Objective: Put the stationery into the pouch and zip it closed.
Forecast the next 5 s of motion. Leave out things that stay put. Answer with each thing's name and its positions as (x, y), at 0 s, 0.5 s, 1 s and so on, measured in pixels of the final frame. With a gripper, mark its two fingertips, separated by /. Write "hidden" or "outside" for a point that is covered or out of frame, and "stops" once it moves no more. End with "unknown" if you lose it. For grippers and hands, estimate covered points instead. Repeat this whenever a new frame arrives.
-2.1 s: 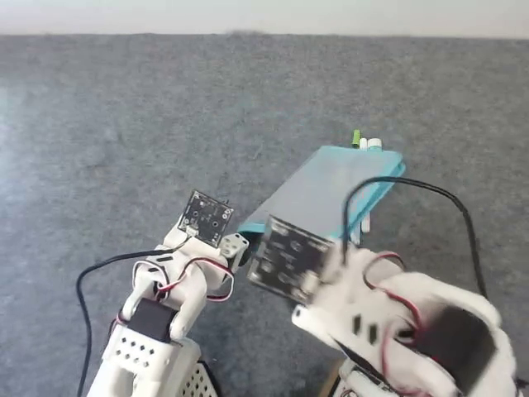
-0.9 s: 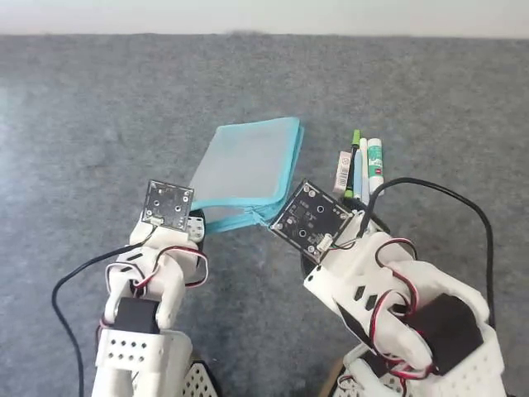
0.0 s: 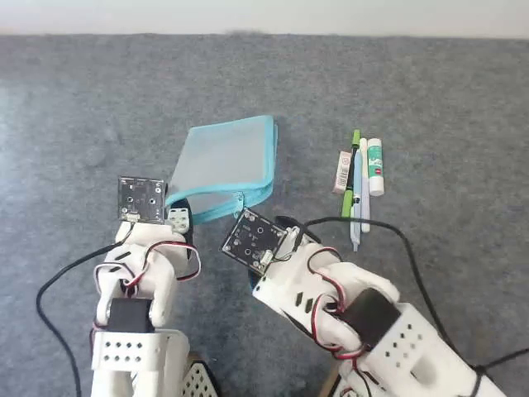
blue mesh zipper pouch: (225, 167) (228, 168) (226, 167) (226, 167) (225, 166) (234, 167) (236, 169) (235, 172) (228, 175) (222, 174) (222, 174)
left gripper: (169, 200)/(179, 200) (171, 200)/(181, 200) (171, 199)/(181, 199) (172, 199)/(182, 199) (173, 199)/(183, 199) (181, 201)/(191, 202) (184, 202)/(193, 203) (179, 204)/(189, 205) (170, 205)/(180, 206) (165, 207)/(175, 208) (165, 207)/(175, 208)
right gripper: (243, 251)/(276, 218) (241, 238)/(250, 232) (266, 229)/(273, 223) (295, 215)/(302, 210) (318, 203)/(325, 199) (326, 208)/(334, 204) (341, 205)/(348, 201) (349, 202)/(376, 190) (352, 192)/(398, 173) (352, 168)/(388, 156) (366, 167)/(395, 161)

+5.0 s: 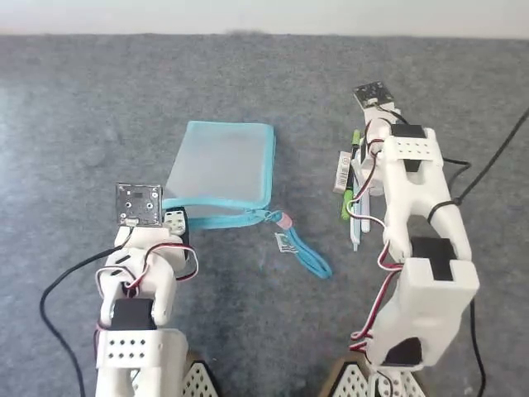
blue mesh zipper pouch: (222, 174) (222, 174) (222, 174) (226, 174) (239, 176) (243, 173) (247, 169) (250, 164) (252, 177) stops
green and white glue stick: (375, 167) (378, 167) (382, 168) (405, 179) (289, 243) hidden hidden hidden (219, 161) (242, 143) (244, 142)
left gripper: (165, 207)/(175, 208) (165, 207)/(175, 208) (165, 207)/(175, 208) (174, 210)/(184, 211) (187, 212)/(197, 214) (192, 211)/(202, 213) (197, 210)/(207, 212) (201, 208)/(211, 211) (202, 212)/(212, 215) stops
right gripper: (366, 167)/(395, 160) (370, 168)/(392, 163) (374, 169)/(390, 167) (397, 179)/(413, 179) (289, 251)/(298, 239) (264, 237)/(273, 224) (245, 215)/(255, 204) (225, 198)/(244, 184) (263, 185)/(288, 168) (341, 191)/(367, 184) (352, 193)/(375, 187)

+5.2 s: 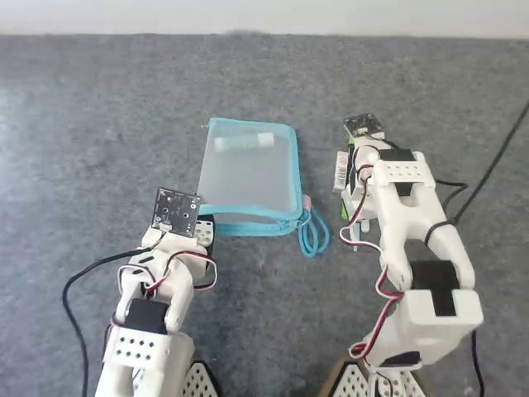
blue mesh zipper pouch: (250, 177) (250, 177) (250, 177) (250, 177) (250, 177) (246, 177) (230, 177) (230, 177) (237, 174) (241, 174) (242, 174)
green and white glue stick: (244, 142) (244, 142) (244, 142) (244, 142) (244, 142) (241, 142) (230, 142) (230, 142) (232, 140) (232, 134) (232, 131)
cream and lilac pen: (363, 185) (364, 182) (366, 187) (362, 190) (330, 193) (282, 225) (272, 235) (253, 250) (245, 211) hidden (236, 178)
left gripper: (198, 213)/(208, 215) (199, 213)/(209, 216) (199, 213)/(209, 216) (199, 213)/(209, 216) (199, 213)/(209, 216) (195, 213)/(204, 215) (176, 212)/(186, 213) (176, 212)/(186, 213) (185, 210)/(195, 212) (191, 210)/(201, 212) (191, 210)/(201, 212)
right gripper: (355, 194)/(377, 189) (357, 190)/(374, 186) (361, 195)/(374, 192) (361, 201)/(370, 199) (342, 220)/(351, 215) (303, 252)/(311, 244) (292, 258)/(300, 249) (275, 268)/(282, 260) (258, 224)/(267, 215) (231, 197)/(251, 182) (298, 172)/(321, 161)

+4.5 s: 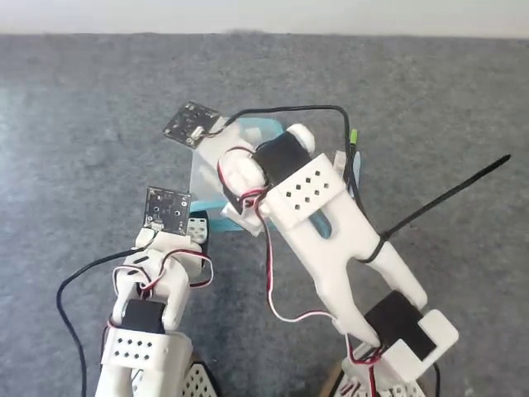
light blue pen: (351, 200) (351, 200) (351, 200) (351, 200) (351, 200) (352, 202) (359, 196) (328, 214) (293, 241) (287, 251) (272, 236)
right gripper: (231, 197)/(251, 182) (298, 172)/(321, 161) (335, 191)/(355, 184) (345, 195)/(361, 191) (346, 196)/(359, 193) (347, 198)/(358, 196) (357, 201)/(367, 198) (334, 228)/(343, 222) (304, 256)/(311, 248) (297, 263)/(304, 255) (279, 246)/(285, 238)

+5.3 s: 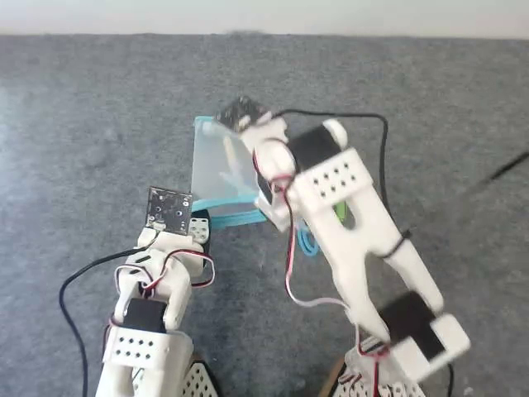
cream and lilac pen: (236, 176) hidden hidden hidden (226, 169) (226, 169) (226, 169) (227, 168) stops
light blue pen: (263, 204) (245, 198) (236, 195) (233, 193) (231, 192) stops
green and black marker: (341, 176) (341, 176) (341, 176) (341, 176) (341, 176) (341, 176) (360, 182) (345, 205) (320, 232) (295, 259) (270, 213)
right gripper: (265, 212)/(272, 204) (243, 200)/(260, 187) (263, 192)/(284, 179) (309, 188)/(332, 178) (336, 187)/(357, 180) (335, 180)/(351, 176) (355, 183)/(365, 181) (341, 206)/(349, 203) (316, 234)/(323, 229) (291, 261)/(298, 254) (266, 214)/(273, 208)

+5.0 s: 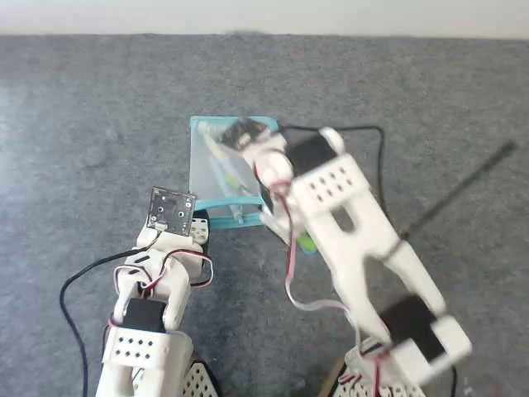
blue mesh zipper pouch: (240, 173) (226, 158) (245, 173) (242, 172) (231, 174) stops
green and white glue stick: (226, 130) (201, 127) (231, 129) stops
cream and lilac pen: (231, 167) (217, 155) (234, 161) (241, 155) (235, 158) stops
light blue pen: (226, 191) (222, 172) hidden (233, 171) (224, 172) stops
green and black marker: (270, 213) (248, 175) (252, 180) (244, 168) (237, 170) stops
left gripper: (193, 210)/(203, 212) (193, 207)/(203, 208) (198, 210)/(207, 212) (194, 209)/(204, 211) (181, 209)/(191, 211) stops
right gripper: (266, 214)/(273, 208) (244, 178)/(257, 167) (255, 174)/(280, 159) (315, 200)/(338, 189) (324, 198)/(347, 189) (317, 179)/(339, 172) (320, 172)/(340, 166) (325, 171)/(340, 168) (324, 183)/(337, 179) (320, 202)/(333, 197) (317, 218)/(330, 211)

